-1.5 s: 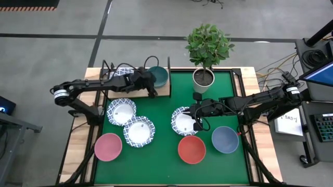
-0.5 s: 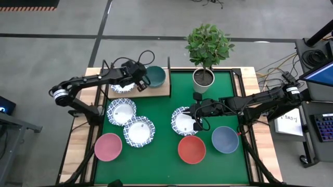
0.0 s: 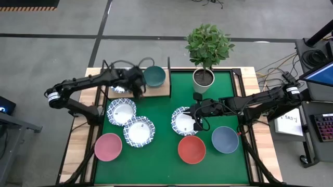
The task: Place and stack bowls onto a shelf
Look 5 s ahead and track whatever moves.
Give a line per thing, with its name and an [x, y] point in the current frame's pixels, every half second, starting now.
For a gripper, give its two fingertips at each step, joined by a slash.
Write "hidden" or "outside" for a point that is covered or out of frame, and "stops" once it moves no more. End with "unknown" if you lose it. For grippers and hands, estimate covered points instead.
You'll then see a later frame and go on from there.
blue-patterned white bowl: [139, 131] [139, 131] [139, 131] [138, 128] [136, 109] [122, 79] [123, 78] [123, 78] [124, 81] stops
robot's left gripper: [142, 93]/[142, 93] [139, 119]/[139, 120] [143, 115]/[143, 120] [143, 119]/[143, 121] [136, 103]/[136, 103] [113, 72]/[113, 72] [114, 70]/[114, 70] [113, 69]/[115, 70] [116, 70]/[119, 73] [127, 100]/[129, 103] [128, 118]/[130, 121]

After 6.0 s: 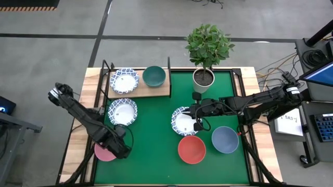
pink bowl: [108, 147] [111, 147] [114, 148] [129, 126] [148, 98] [150, 87] [153, 77] stops
robot's left gripper: [116, 149]/[120, 151] [118, 150]/[121, 153] [117, 159]/[118, 159] [137, 144]/[137, 144] [142, 110]/[142, 110] [146, 86]/[146, 86] [147, 83]/[147, 83] [149, 81]/[149, 82] [148, 79]/[148, 81] [155, 70]/[155, 72] [156, 77]/[157, 78]

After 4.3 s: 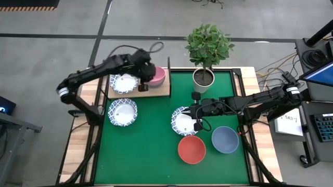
blue-patterned white bowl: [123, 112] [123, 112] [123, 112] [123, 112] [123, 112] [123, 112] [122, 112] [123, 111] [129, 102] [125, 80] [124, 80]
robot's left gripper: [152, 77]/[152, 78] [156, 74]/[156, 75] [157, 80]/[158, 81] [156, 86]/[156, 87] [139, 119]/[140, 120] [131, 117]/[134, 120] [131, 117]/[134, 121] [132, 121]/[132, 121] [131, 113]/[131, 113] [123, 88]/[123, 88] [124, 83]/[125, 84]

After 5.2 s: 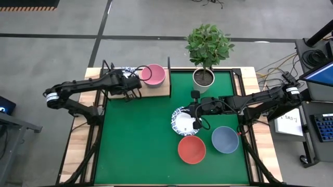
blue-patterned white bowl: [186, 121] [186, 121] [186, 121] [186, 121] [186, 121] [186, 121] [186, 120] [186, 117] [184, 116] [178, 120] [178, 124]
robot's left gripper: [125, 84]/[125, 85] [120, 88]/[122, 92] [140, 103]/[141, 106] [150, 125]/[149, 129] [149, 125]/[149, 129] [149, 125]/[149, 129] [149, 124]/[149, 128] [150, 121]/[150, 125] [150, 120]/[150, 124] [151, 120]/[152, 124] [153, 119]/[153, 124]
robot's right gripper: [181, 111]/[181, 110] [181, 111]/[181, 110] [180, 110]/[180, 110] [181, 112]/[181, 112] [186, 111]/[186, 111] [188, 113]/[189, 111] [188, 114]/[191, 109] [190, 115]/[192, 110] [188, 115]/[191, 110] [183, 115]/[184, 112] [174, 112]/[174, 112]

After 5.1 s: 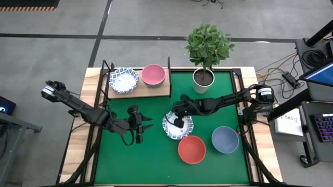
blue-patterned white bowl: [178, 125] [178, 125] [178, 125] [178, 125] [178, 125] [178, 125] [179, 125] [179, 125] [178, 124] [159, 111] [132, 88]
robot's left gripper: [153, 119]/[153, 124] [158, 120]/[160, 126] [164, 117]/[166, 122] [163, 117]/[166, 122] [163, 117]/[166, 122] [164, 122]/[167, 126] [164, 116]/[168, 119] [164, 118]/[168, 121] [167, 119]/[168, 119] [154, 108]/[154, 108] [111, 80]/[111, 80]
robot's right gripper: [171, 111]/[171, 111] [169, 112]/[169, 112] [173, 109]/[173, 109] [174, 110]/[174, 110] [174, 110]/[174, 110] [184, 108]/[184, 108] [189, 107]/[189, 107] [187, 107]/[187, 107] [187, 107]/[187, 107] [187, 107]/[187, 107] [182, 110]/[182, 110]

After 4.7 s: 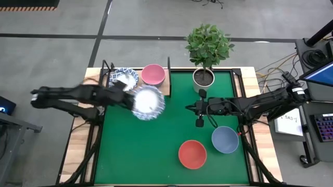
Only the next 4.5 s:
blue-patterned white bowl: [147, 102] [123, 79] [119, 76] [119, 77] [120, 77] [120, 78] stops
robot's left gripper: [135, 97]/[135, 97] [105, 76]/[105, 76] [109, 73]/[110, 73] [111, 71]/[115, 73] [117, 75]/[120, 78] [119, 90]/[120, 92] [113, 81]/[115, 83] [117, 87]/[118, 88] [118, 88]/[120, 90] [112, 88]/[113, 89]
robot's right gripper: [185, 107]/[185, 107] [181, 110]/[181, 110] [181, 110]/[181, 109] [179, 111]/[179, 111] [179, 109]/[179, 109] stops

